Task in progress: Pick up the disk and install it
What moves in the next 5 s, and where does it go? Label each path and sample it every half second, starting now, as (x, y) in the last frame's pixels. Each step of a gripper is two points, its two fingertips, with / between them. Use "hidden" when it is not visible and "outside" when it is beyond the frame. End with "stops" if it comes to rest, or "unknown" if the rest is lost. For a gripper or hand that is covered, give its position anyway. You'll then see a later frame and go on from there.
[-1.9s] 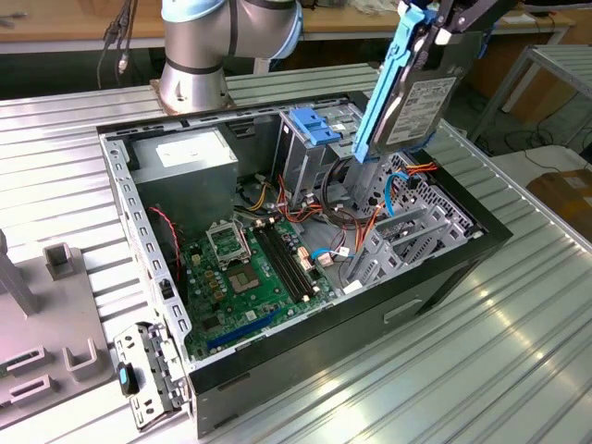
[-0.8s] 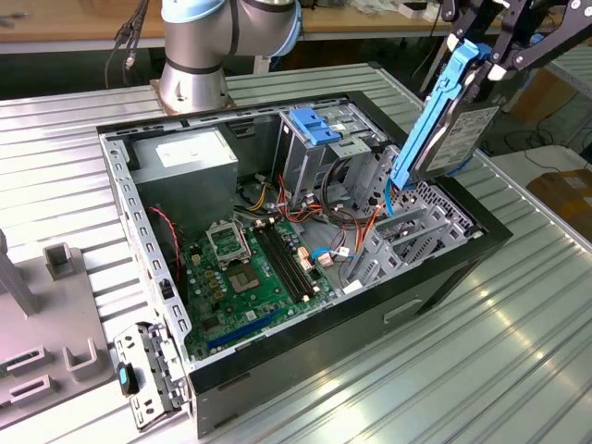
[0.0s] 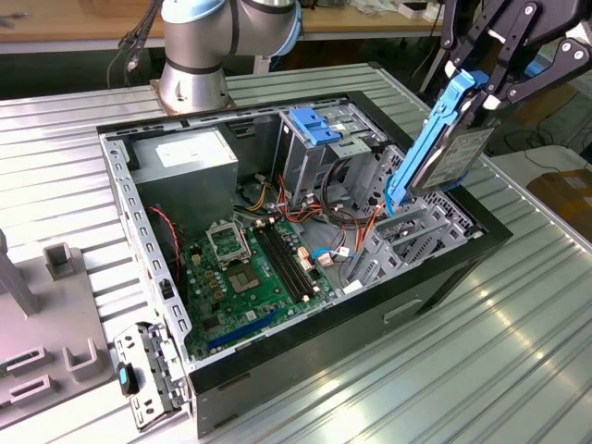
hard drive in blue caddy: (457, 133) (453, 141) (449, 149) (446, 156) (443, 162) (440, 169) (438, 176) (435, 180) (433, 185) (428, 194) (423, 202)
gripper: (450, 102)/(470, 119) (445, 113)/(463, 130) (441, 127)/(459, 144) (434, 141)/(450, 158) (431, 148)/(447, 165) (432, 150)/(449, 167) (432, 152)/(449, 169) (431, 154)/(447, 171) (427, 162)/(442, 179) (421, 171)/(437, 188) (415, 183)/(429, 200)

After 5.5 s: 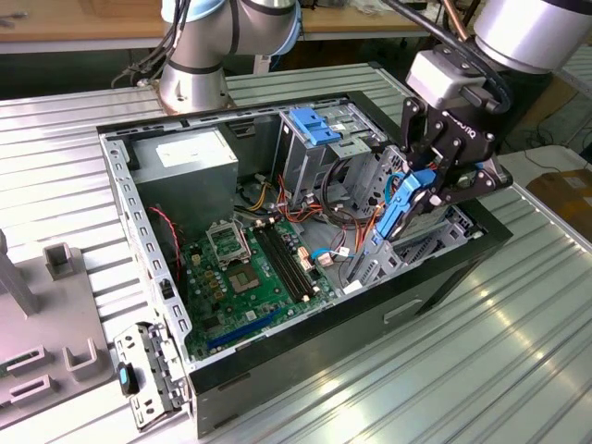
hard drive in blue caddy: (418, 209) (405, 228) (395, 243) stops
gripper: (411, 189)/(425, 206) (410, 190)/(424, 206) (410, 188)/(427, 208) (426, 196)/(426, 196) (427, 196)/(427, 196) (427, 196)/(428, 196) (427, 196)/(428, 196) (440, 191)/(440, 191) (457, 185)/(457, 185) (459, 179)/(459, 180) (459, 179)/(459, 179)

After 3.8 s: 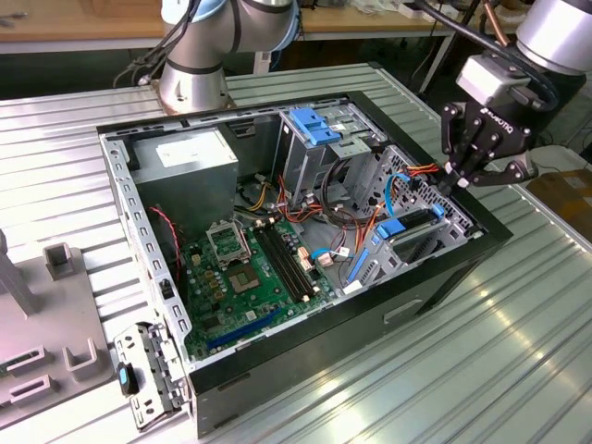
gripper: (451, 187)/(451, 188) (459, 180)/(460, 180) (459, 179)/(459, 179) (459, 179)/(459, 179) (457, 176)/(457, 176) (446, 164)/(446, 164) (443, 163)/(443, 163) (443, 162)/(448, 164) stops

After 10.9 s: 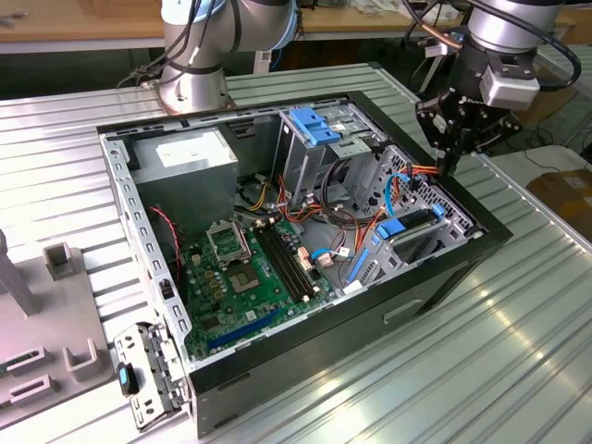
power connector with orange wires: (428, 170) (425, 172) (421, 173) (421, 174) (421, 176) stops
gripper: (443, 165)/(447, 165) (438, 167)/(442, 168) (432, 169)/(437, 170) (433, 171)/(437, 172) (433, 173)/(438, 175) (433, 175)/(437, 177) stops

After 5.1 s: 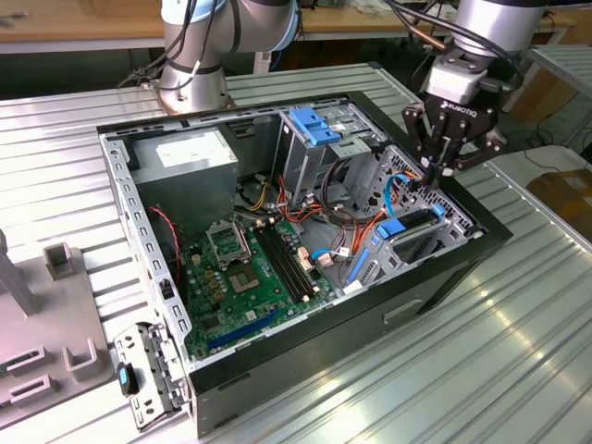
power connector with orange wires: (418, 179) (417, 180) (416, 181) (415, 182) (414, 183) (414, 184) (415, 186) (416, 188) (415, 189) (413, 190) (410, 191)
gripper: (432, 179)/(436, 181) (432, 181)/(436, 183) (433, 185)/(437, 187) (432, 187)/(436, 189) (425, 181)/(428, 184) (429, 187)/(433, 190) (430, 188)/(434, 191) (429, 191)/(432, 193) (428, 190)/(432, 193) (428, 190)/(431, 193) (424, 193)/(428, 196)

